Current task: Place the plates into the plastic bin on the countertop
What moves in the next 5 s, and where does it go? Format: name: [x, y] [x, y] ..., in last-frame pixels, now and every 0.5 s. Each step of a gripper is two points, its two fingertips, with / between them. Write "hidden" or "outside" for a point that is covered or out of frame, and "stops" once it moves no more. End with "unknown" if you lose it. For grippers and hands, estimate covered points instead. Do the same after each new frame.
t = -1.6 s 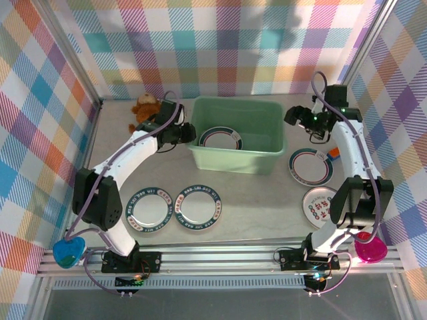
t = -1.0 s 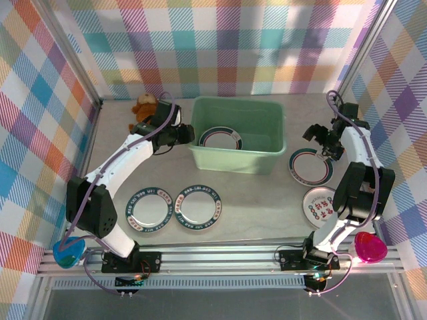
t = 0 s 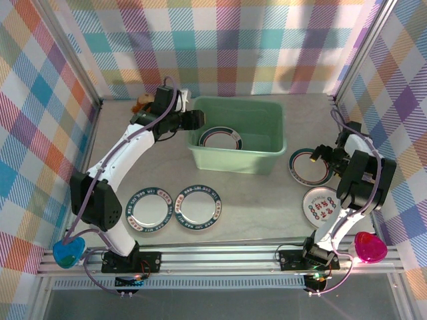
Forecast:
white plate with green and red rim: [311, 167] [311, 167] [307, 166] [300, 163] [296, 161] [294, 159] [295, 156] [302, 146] [314, 119] [299, 110] [265, 118]
robot's left gripper: [188, 119]/[202, 119] [188, 119]/[203, 119] [190, 118]/[204, 117] [189, 119]/[204, 119] [189, 118]/[203, 118] [188, 115]/[202, 115] [188, 114]/[202, 114] [186, 109]/[200, 108] [182, 106]/[197, 105] [176, 105]/[190, 103] [171, 111]/[185, 108]
robot's right gripper: [315, 161]/[335, 174] [313, 162]/[331, 175] [313, 162]/[327, 174] [308, 164]/[317, 171] [308, 167]/[314, 171] [309, 167]/[313, 169] [313, 160]/[313, 160] [318, 151]/[318, 151] [334, 130]/[334, 130] [303, 89]/[304, 90] [251, 113]/[251, 114]

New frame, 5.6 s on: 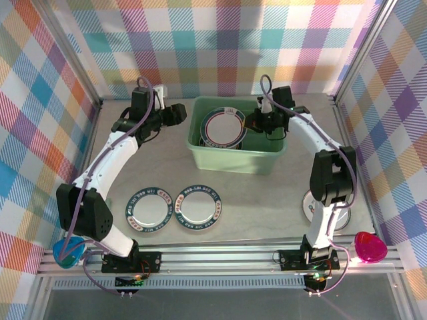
white plate with green and red rim: [223, 127] [223, 133] [222, 139] [221, 143] stops
robot's left gripper: [169, 113]/[183, 111] [167, 115]/[181, 112] [165, 120]/[180, 118] [148, 136]/[163, 134] [166, 174]/[178, 174] [178, 183]/[190, 187] [182, 190]/[192, 194] [182, 191]/[191, 194] [185, 193]/[189, 194] [188, 191]/[190, 192] [188, 188]/[189, 188]
robot's right gripper: [243, 126]/[243, 126] [242, 135]/[242, 135] [239, 140]/[240, 141] [236, 137]/[247, 143] [241, 116]/[257, 119] [246, 121]/[264, 123] [247, 125]/[265, 127] [249, 130]/[267, 132] [251, 134]/[269, 137] [253, 134]/[271, 136] [253, 130]/[271, 132]

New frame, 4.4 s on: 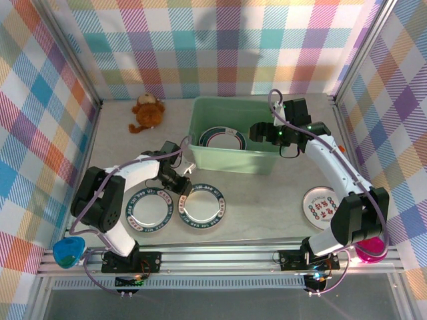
white plate with lettered teal rim: [202, 206] [201, 202] [201, 199] [198, 197] [189, 189] [173, 178] [152, 159] [147, 117] [169, 93] [193, 91] [202, 89]
robot's left gripper: [187, 192]/[190, 193] [188, 188]/[190, 189] [187, 184]/[188, 185] [187, 181]/[187, 181] [174, 176]/[174, 176] [156, 170]/[156, 170] [135, 152]/[135, 152] [126, 117]/[127, 117] [144, 97]/[144, 97] [169, 93]/[169, 93] [178, 90]/[178, 90]
robot's right gripper: [252, 134]/[270, 137] [253, 130]/[271, 132] [249, 122]/[267, 124] [242, 112]/[259, 115] [239, 106]/[255, 110] [241, 105]/[256, 109] [240, 100]/[254, 104] [235, 98]/[245, 101] [234, 97]/[239, 98] [233, 93]/[237, 93] [231, 101]/[234, 101]

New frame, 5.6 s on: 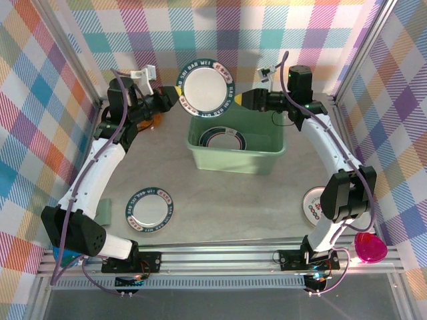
white plate with lettered teal rim: [206, 88] [208, 90] [210, 92] [215, 99] [223, 109] [228, 120] [226, 135] [222, 141] stops
robot's left gripper: [180, 90]/[180, 90] [184, 93]/[184, 93] [186, 94]/[186, 94] [182, 96]/[190, 94] [162, 102]/[179, 97] [147, 115]/[164, 107] [147, 121]/[163, 113] [147, 122]/[163, 114] [149, 127]/[165, 119] stops
robot's right gripper: [235, 100]/[239, 99] [234, 98]/[236, 98] [233, 100]/[234, 101] [235, 100]/[235, 101] [249, 107]/[249, 107] [249, 123]/[249, 123] [245, 136]/[245, 136] [243, 141]/[243, 141] [243, 142]/[243, 142] [242, 142]/[246, 145] [236, 140]/[246, 146]

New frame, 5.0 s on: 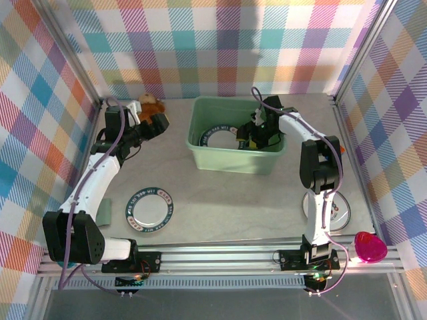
white plate with lettered teal rim: [149, 209] [149, 209] [149, 209] [149, 209] [149, 209] [149, 208] [148, 207] [147, 206] [147, 197] [148, 180] [150, 153]
robot's left gripper: [149, 129]/[165, 120] [141, 140]/[160, 132] [135, 170]/[152, 156] [148, 186]/[165, 174] [156, 194]/[171, 186] [158, 197]/[170, 191] [160, 196]/[168, 193] [163, 195]/[167, 193] [163, 189]/[165, 189] [160, 169]/[160, 169] [151, 151]/[151, 151]
robot's right gripper: [236, 140]/[246, 146] [233, 136]/[245, 143] [231, 133]/[245, 140] [236, 126]/[253, 130] [243, 131]/[260, 133] [247, 132]/[264, 134] [248, 131]/[264, 134] [248, 131]/[264, 134] [248, 128]/[265, 131] [246, 119]/[262, 123] [242, 109]/[253, 112]

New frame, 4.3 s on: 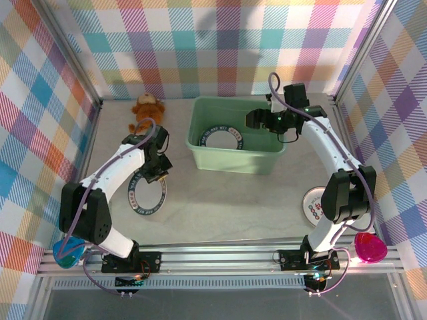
white plate with lettered teal rim: [147, 191] [149, 164] [151, 137] [155, 114] [161, 111] [166, 106] [176, 102] [186, 99] [200, 97] [226, 101] [238, 107]
robot's left gripper: [162, 177]/[163, 176] [156, 161]/[156, 160] [145, 131]/[145, 131] [158, 104]/[158, 104] [165, 100]/[165, 100] [167, 100]/[168, 100] [170, 97]/[170, 97] [167, 96]/[178, 85] [169, 80]/[187, 71] [172, 95]/[184, 87] [176, 99]/[188, 93]
robot's right gripper: [247, 123]/[263, 126] [244, 114]/[258, 117] [225, 110]/[234, 108] [194, 130]/[200, 118] [179, 128]/[185, 115] [179, 122]/[185, 114] [183, 115]/[184, 114] [190, 116]/[191, 115] [225, 100]/[226, 100] [254, 108]/[255, 108] [255, 114]/[256, 115]

